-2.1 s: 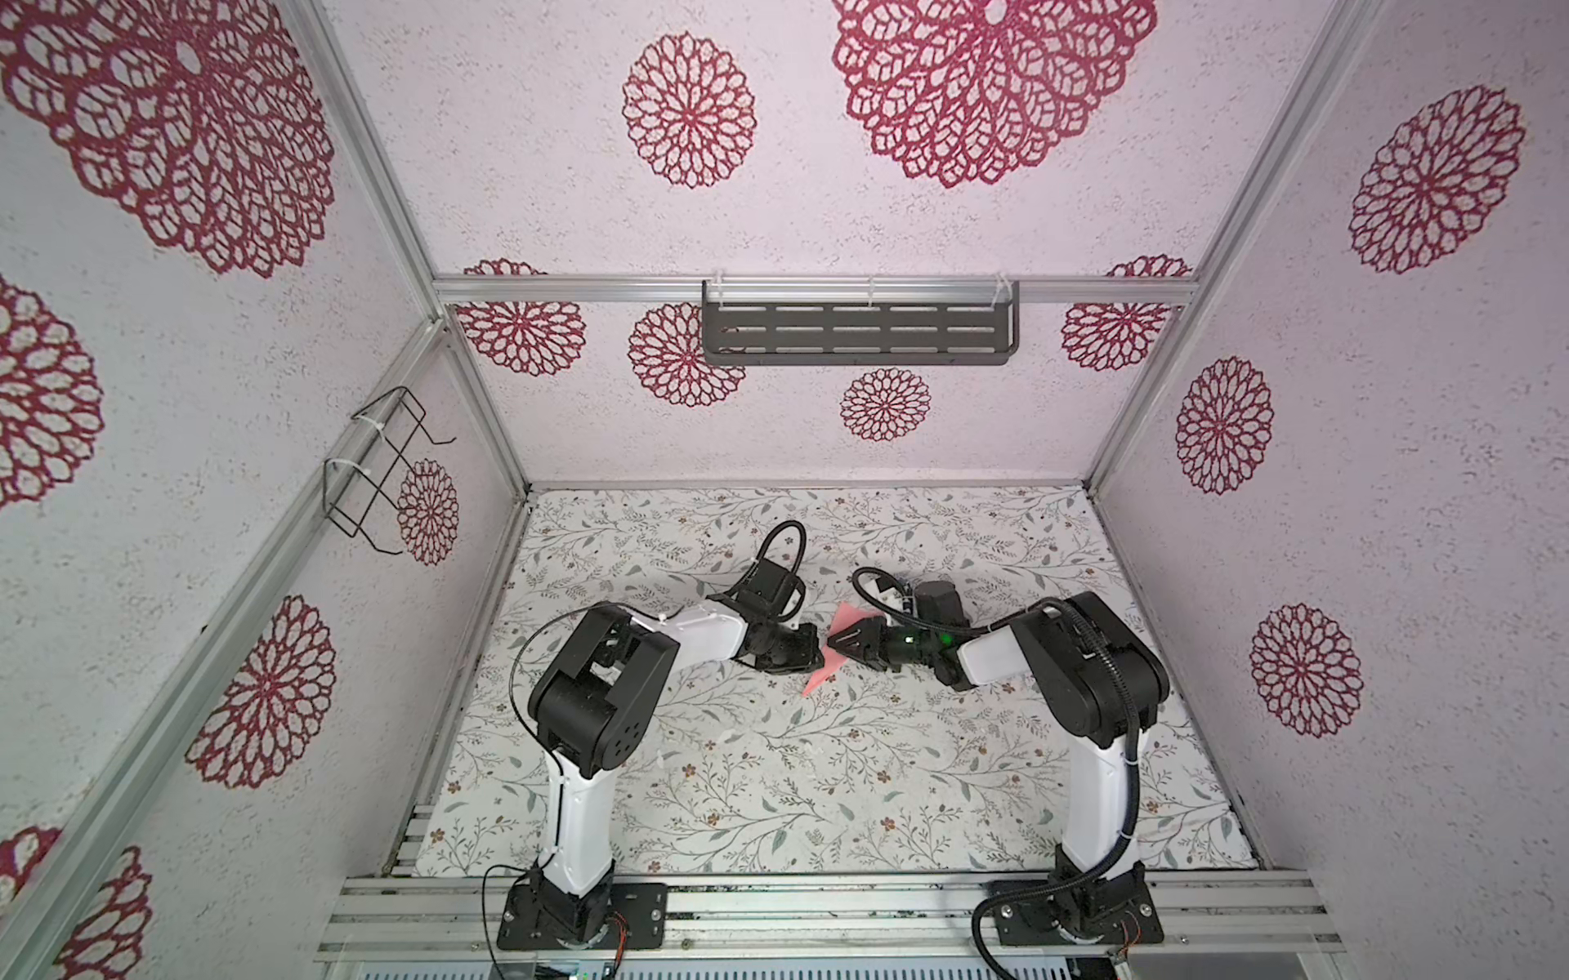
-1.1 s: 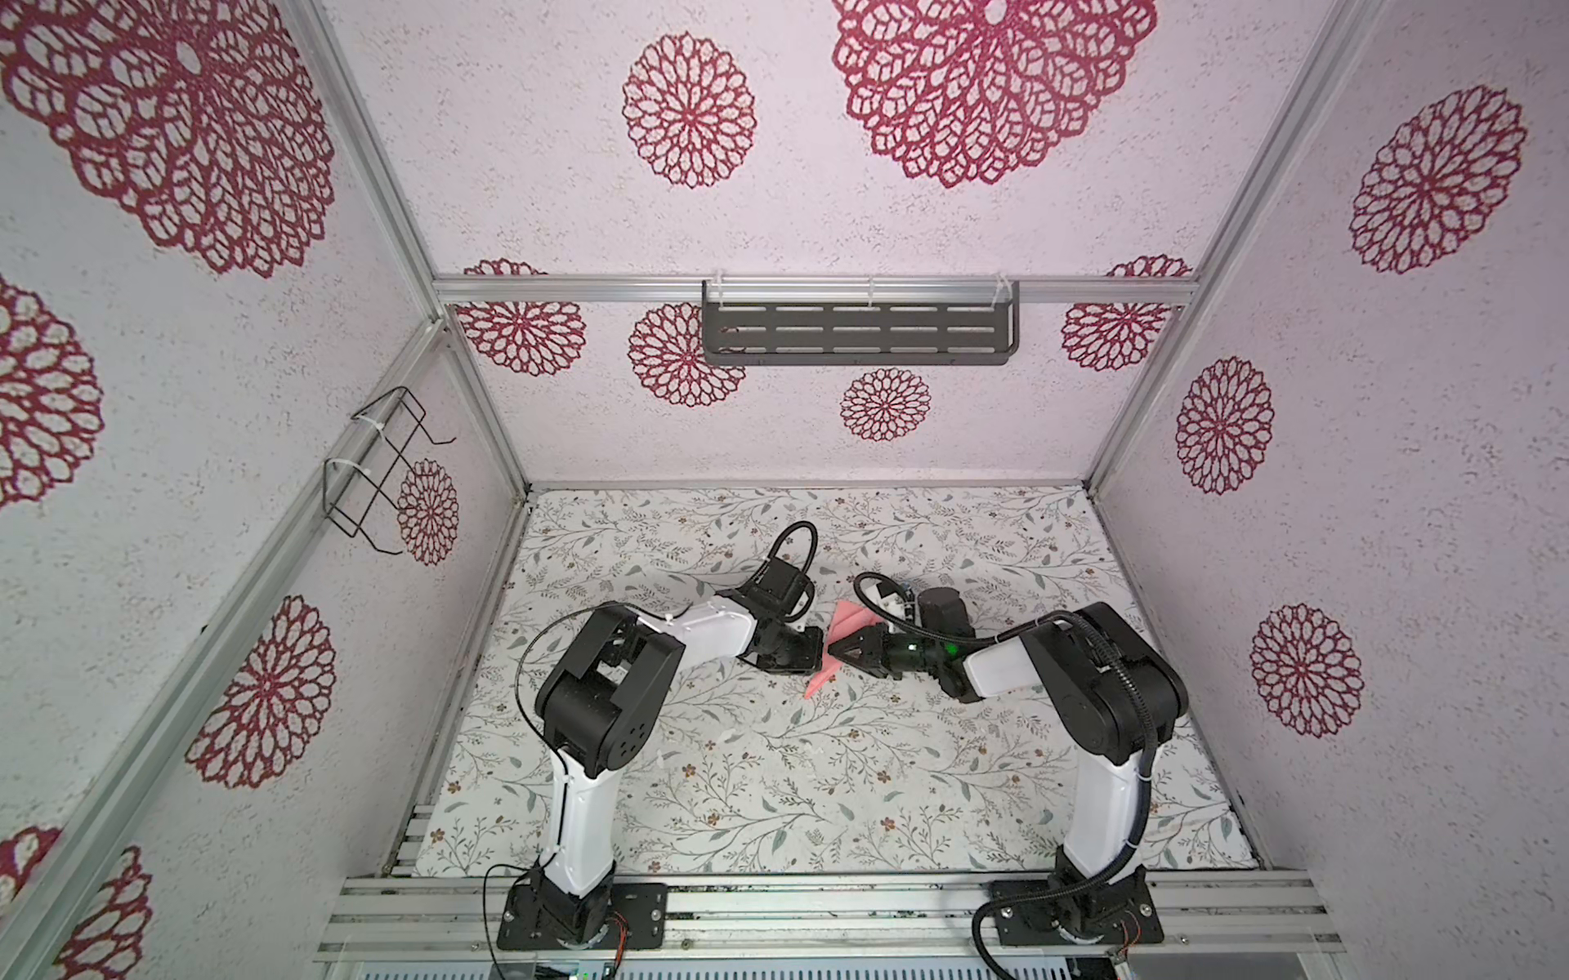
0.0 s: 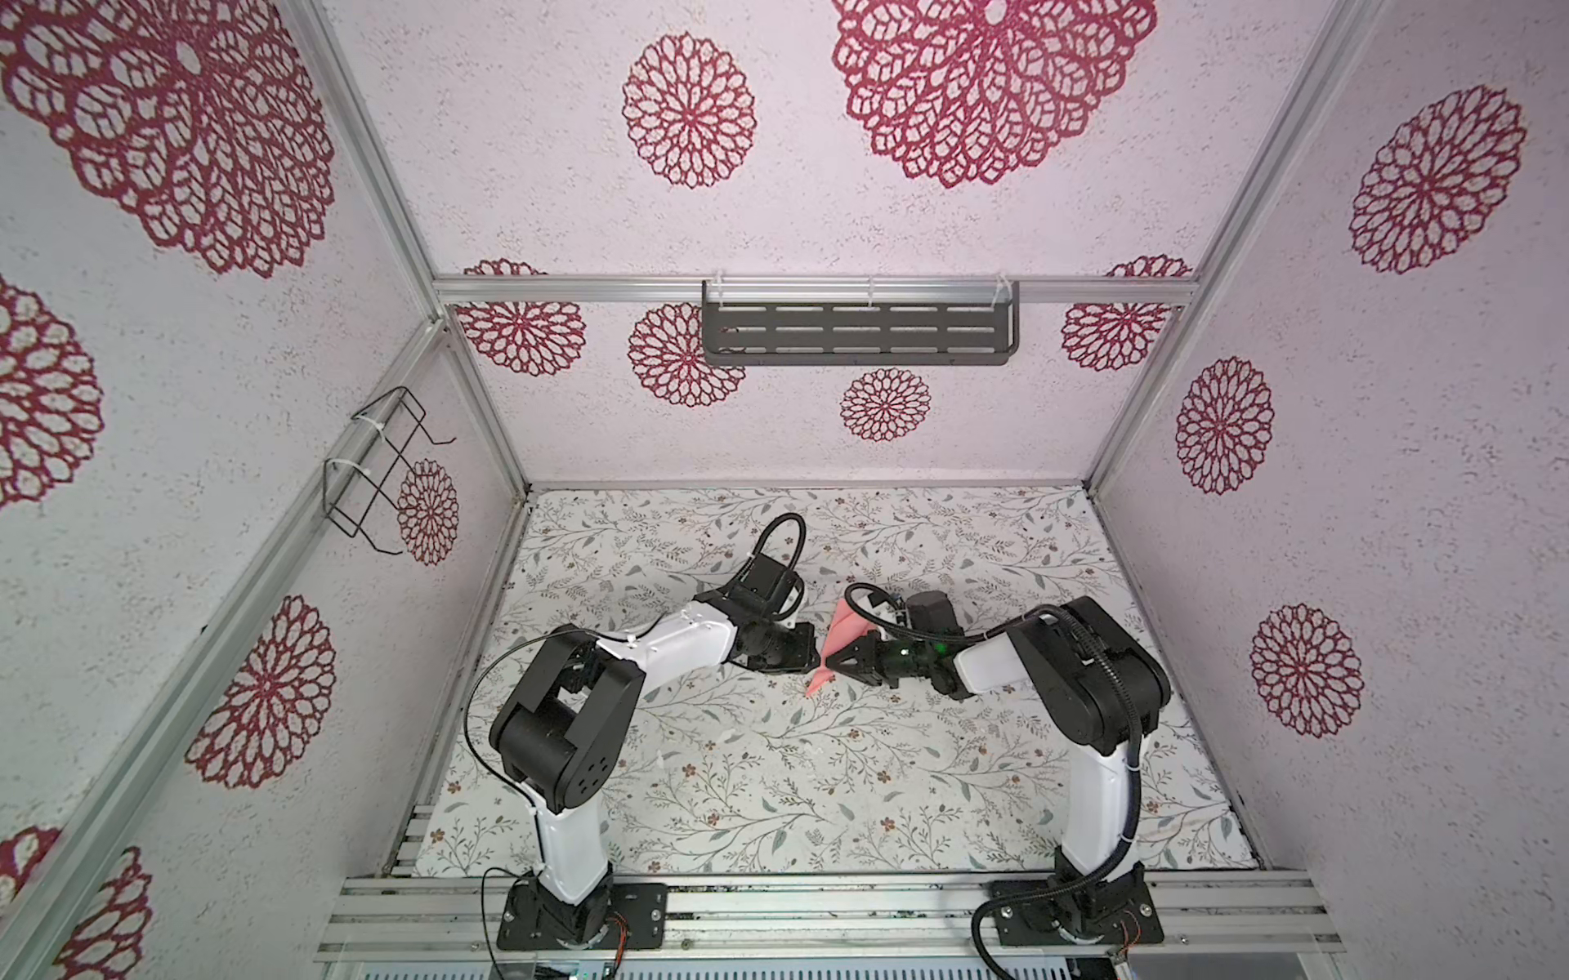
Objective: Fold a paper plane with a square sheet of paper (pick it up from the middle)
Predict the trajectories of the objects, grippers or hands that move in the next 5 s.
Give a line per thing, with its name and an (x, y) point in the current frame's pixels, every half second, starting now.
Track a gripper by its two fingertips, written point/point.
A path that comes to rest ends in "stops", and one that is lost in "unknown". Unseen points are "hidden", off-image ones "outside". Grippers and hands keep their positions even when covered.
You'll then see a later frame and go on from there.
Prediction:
robot's left gripper: (809, 664)/(821, 663) (809, 683)/(815, 682) (812, 690)/(815, 689) (808, 684)/(817, 684) (820, 668)/(824, 668) (819, 677)/(823, 677) (819, 683)/(822, 683) (823, 689)/(825, 690) (819, 709)/(820, 709) (809, 672)/(815, 673) (814, 681)/(816, 681)

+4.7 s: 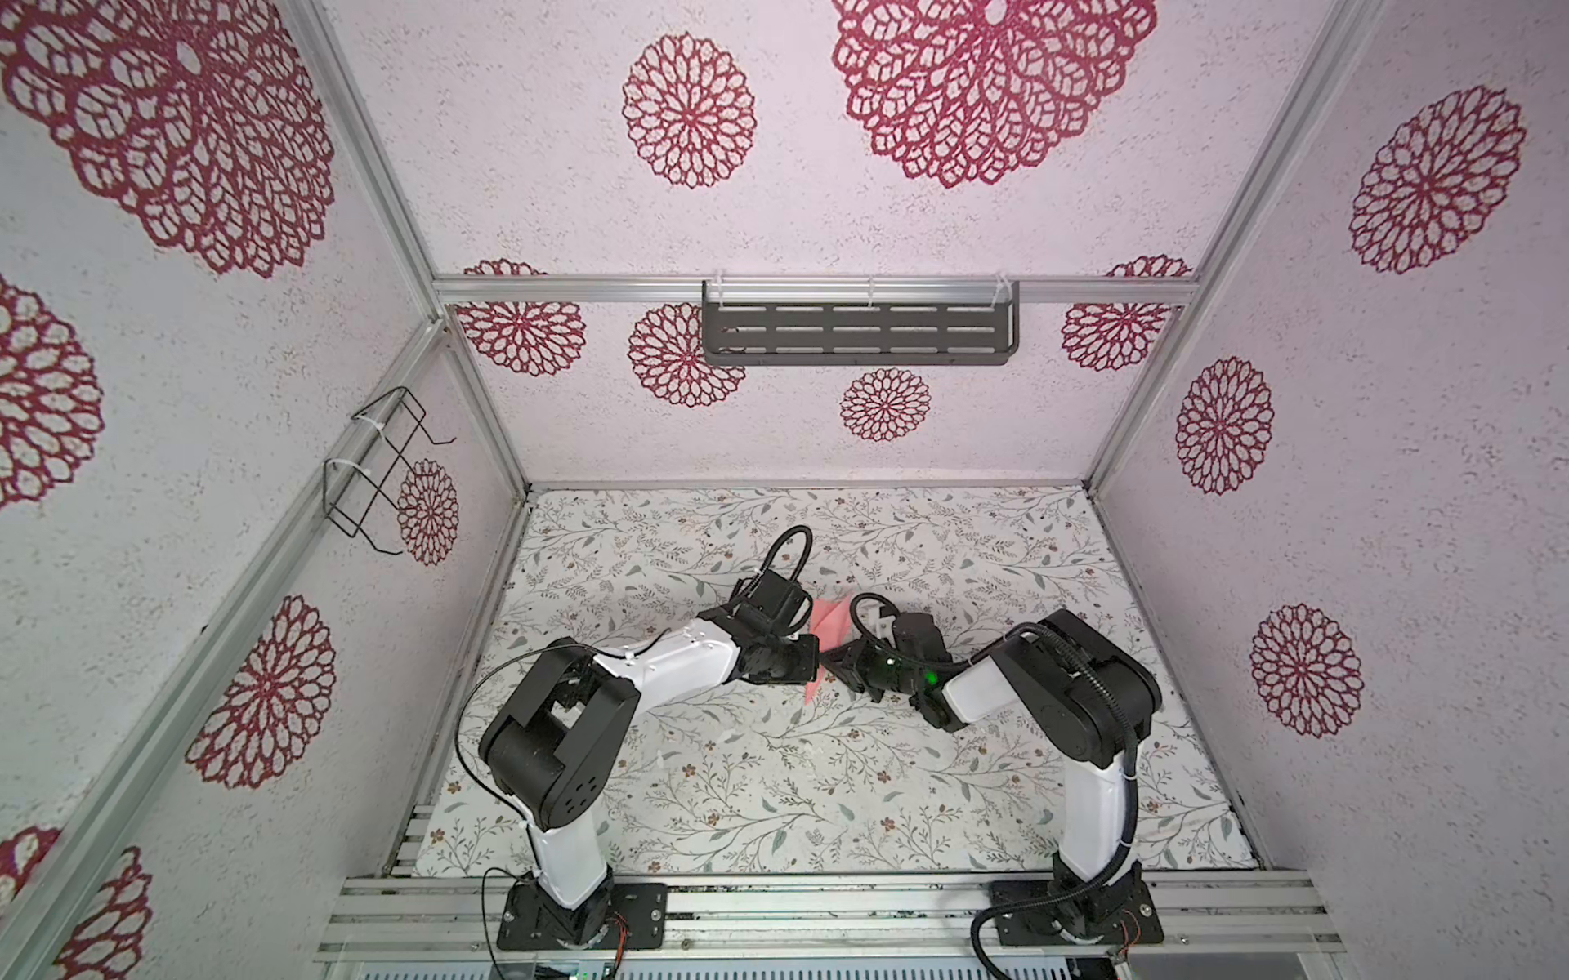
robot's right gripper: (819, 658)/(822, 662) (812, 658)/(815, 662) (812, 658)/(815, 662) (832, 627)/(835, 632) (822, 626)/(828, 629) (833, 627)/(844, 630) (828, 622)/(838, 623) (822, 620)/(832, 621) stops

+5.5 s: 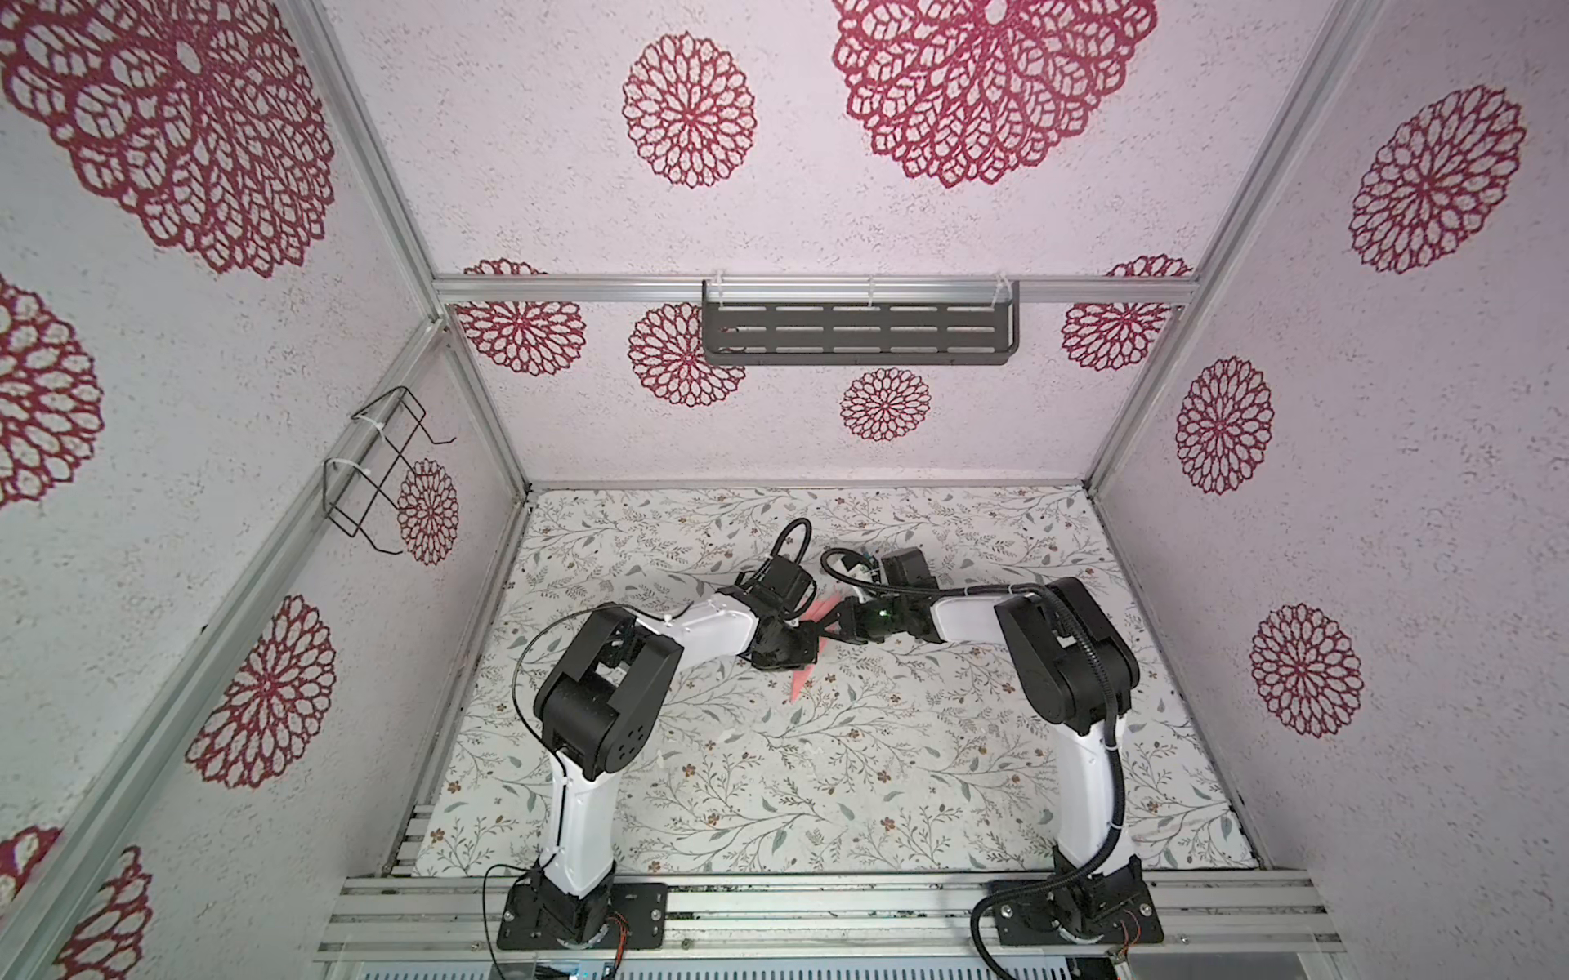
robot's right gripper: (814, 629)/(817, 630) (825, 621)/(827, 622) (859, 598)/(860, 599) (817, 627)/(818, 627) (820, 638)/(821, 639) (846, 610)/(846, 610) (859, 609)/(860, 610) (821, 633)/(821, 634) stops

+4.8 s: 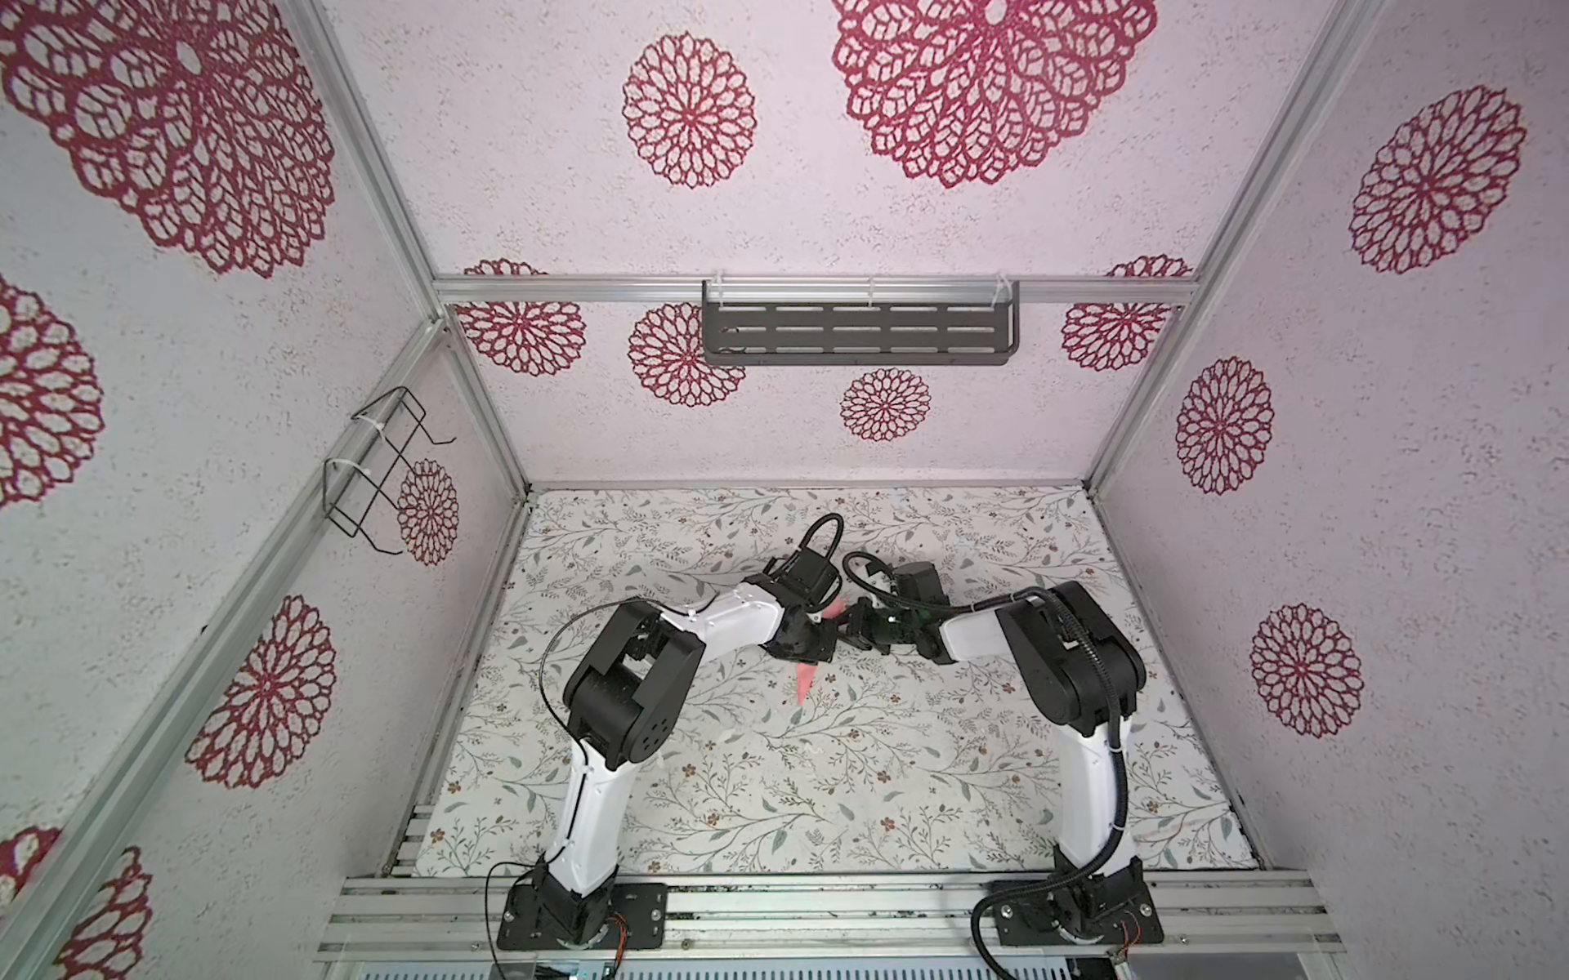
robot's left gripper: (819, 655)/(822, 655) (818, 675)/(819, 676) (808, 693)/(809, 694) (818, 661)/(820, 662) (805, 671)/(810, 673) (798, 680)/(802, 680) (796, 690)/(797, 690) (777, 712)/(779, 713) (688, 619)/(742, 613) (620, 622)/(679, 601) (624, 619)/(683, 597)
robot's right gripper: (825, 628)/(825, 629) (824, 629)/(824, 629) (824, 628)/(824, 628) (823, 627)/(824, 628) (823, 627)/(823, 627) (823, 626)/(823, 626) (823, 626)/(823, 627) (822, 625)/(823, 625) (834, 592)/(848, 597) (810, 610)/(849, 615) (807, 607)/(845, 612)

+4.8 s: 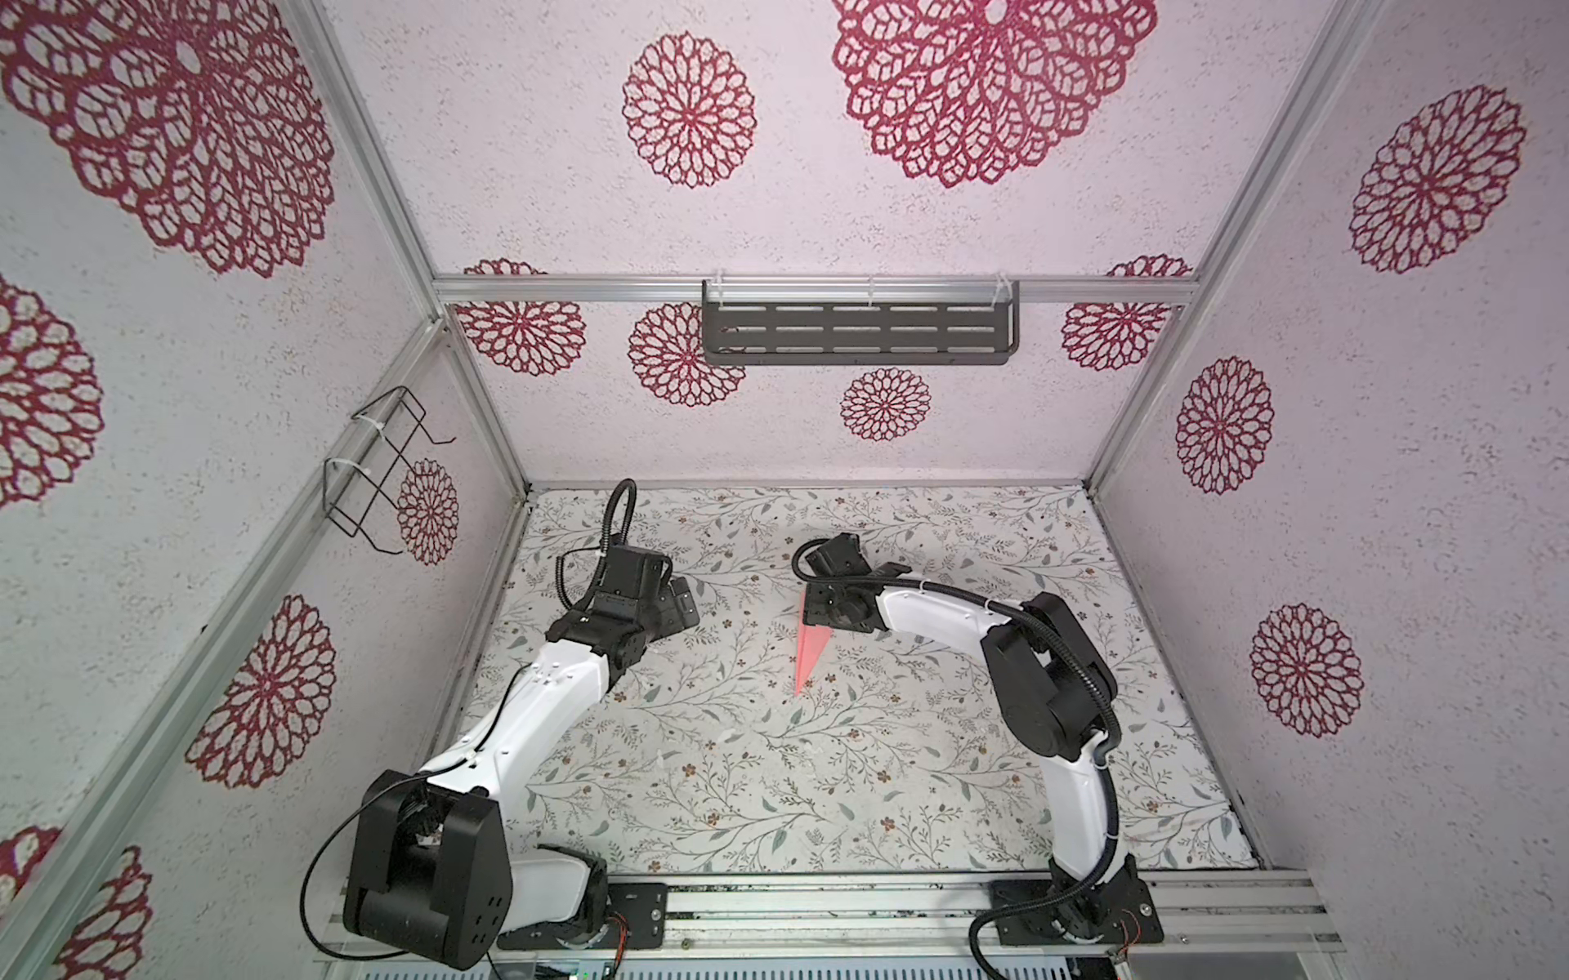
robot's left gripper: (623, 619)/(682, 597) (627, 620)/(685, 599) (624, 620)/(683, 600) (623, 619)/(681, 598) (689, 623)/(733, 600) (768, 642)/(790, 627) (775, 649)/(797, 635) (780, 659)/(806, 644) (782, 669)/(810, 655) (785, 664)/(804, 655) (792, 650)/(794, 649)
robot's right gripper: (810, 607)/(847, 612) (801, 610)/(840, 613) (797, 622)/(823, 620) (819, 629)/(820, 629) (811, 621)/(812, 622) stops

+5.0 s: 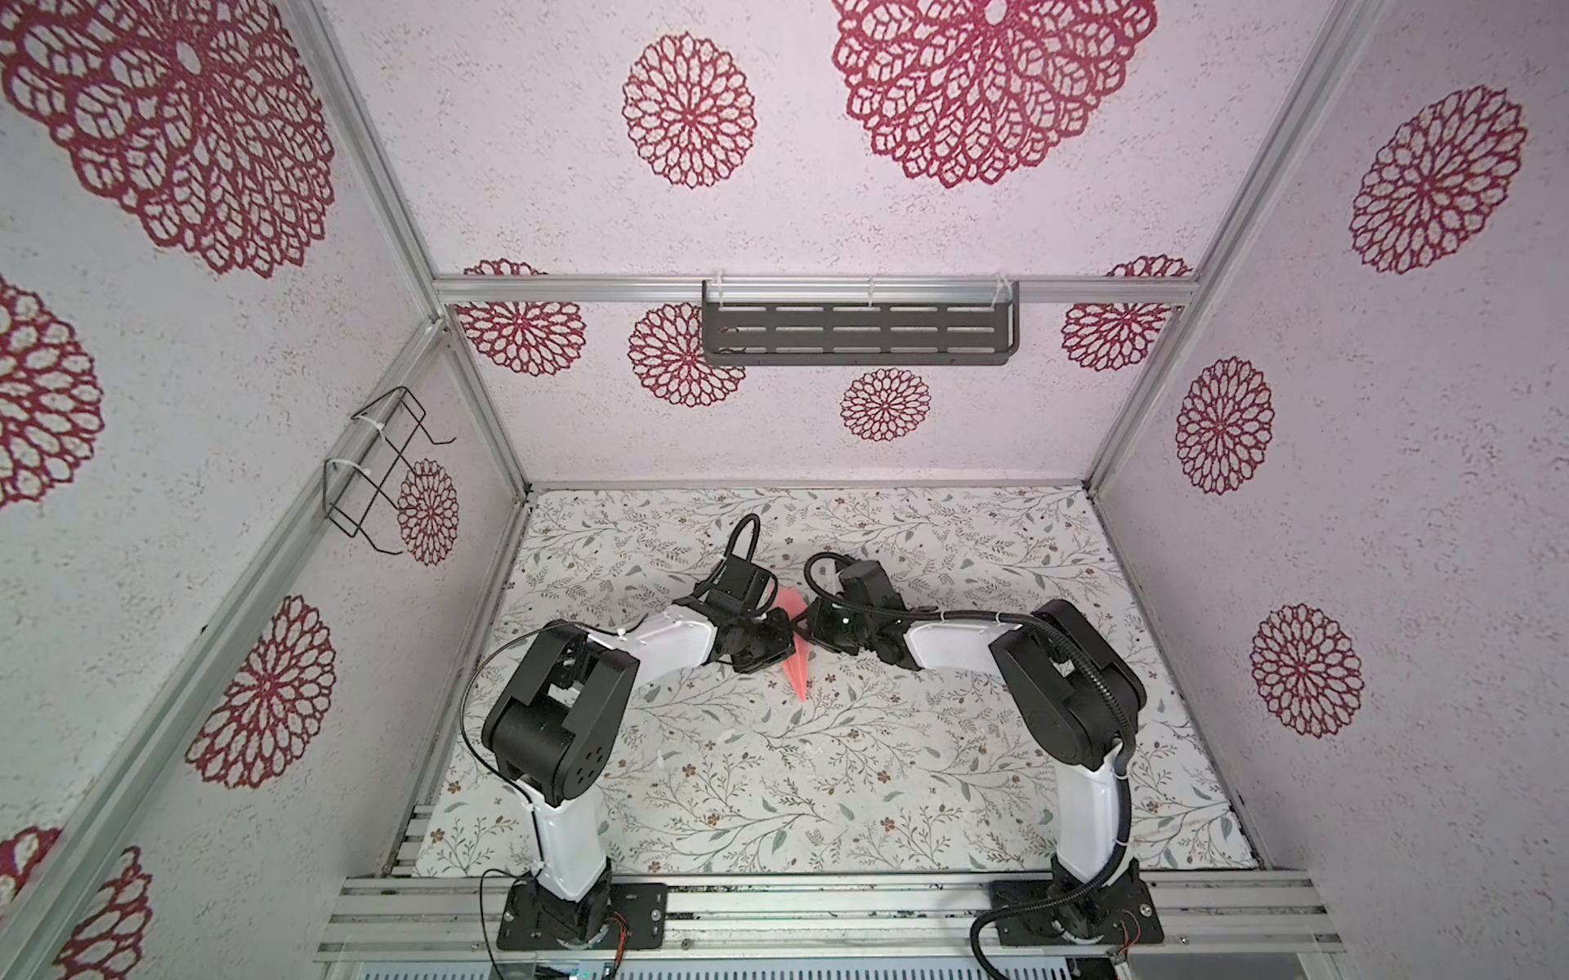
pink folded paper: (792, 635) (754, 645) (729, 657) (730, 659) (748, 644) (791, 605) (797, 598) stops
robot's left gripper: (792, 650)/(794, 649) (740, 650)/(743, 650) (725, 665)/(733, 665) (724, 671)/(734, 671) (746, 647)/(750, 647) (795, 608)/(799, 608) (793, 607)/(801, 607) (791, 611)/(804, 610) (769, 568)/(805, 563) (557, 602)/(619, 573) (521, 641)/(582, 616)
robot's right gripper: (792, 623)/(802, 627) (839, 598)/(868, 609) (845, 602)/(875, 614) (845, 603)/(874, 615) (857, 600)/(901, 617) (925, 589)/(978, 606) (937, 602)/(989, 620) (939, 600)/(991, 619) (945, 573)/(1000, 591) (1009, 584)/(1074, 597) (1023, 615)/(1085, 625)

